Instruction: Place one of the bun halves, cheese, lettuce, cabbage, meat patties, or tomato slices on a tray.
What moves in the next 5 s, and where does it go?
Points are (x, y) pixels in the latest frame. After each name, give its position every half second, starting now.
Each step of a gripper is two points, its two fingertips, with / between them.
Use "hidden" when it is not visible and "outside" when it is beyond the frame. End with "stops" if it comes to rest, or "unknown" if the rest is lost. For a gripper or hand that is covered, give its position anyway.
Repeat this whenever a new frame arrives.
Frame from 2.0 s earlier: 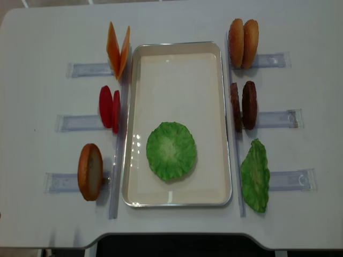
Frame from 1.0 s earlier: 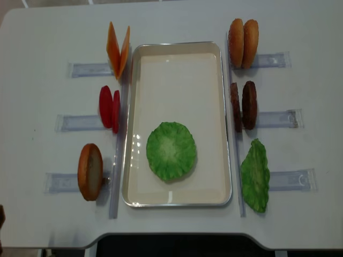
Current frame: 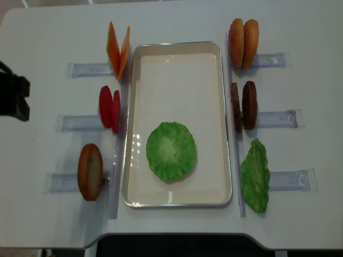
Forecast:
red tomato slice: (116, 111) (116, 111) (116, 111) (116, 111) (116, 111) (116, 111) (116, 111) (116, 111) (115, 111) (118, 106) (121, 101)
black robot gripper: (0, 122)/(26, 120) (25, 106)/(51, 104) (50, 90)/(75, 87) (76, 73)/(100, 70) (106, 87)/(130, 87) (107, 96)/(130, 97) (109, 103)/(131, 106) (105, 107)/(126, 111) (106, 106)/(120, 110) (110, 102)/(120, 104) (113, 98)/(120, 98)

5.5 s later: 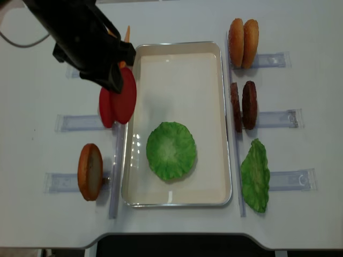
red tomato slice: (123, 96) (147, 131) (160, 140) (167, 144) (169, 151) (171, 150) (172, 149) (171, 150) (168, 152) (166, 153) (166, 153)
black robot gripper: (117, 93)/(121, 92) (139, 131)/(142, 129) (152, 141)/(154, 138) (159, 144)/(161, 141) (161, 150)/(164, 147) (163, 149)/(166, 147) (164, 149)/(167, 146) (161, 150)/(165, 145) (154, 146)/(163, 142) (140, 138)/(153, 136) (101, 118)/(115, 118)

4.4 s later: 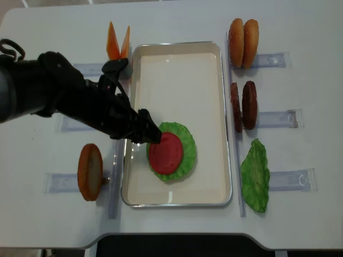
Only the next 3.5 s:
black robot gripper: (148, 142)/(160, 139) (109, 122)/(123, 121) (63, 109)/(83, 110) (12, 117)/(47, 117) outside outside outside outside

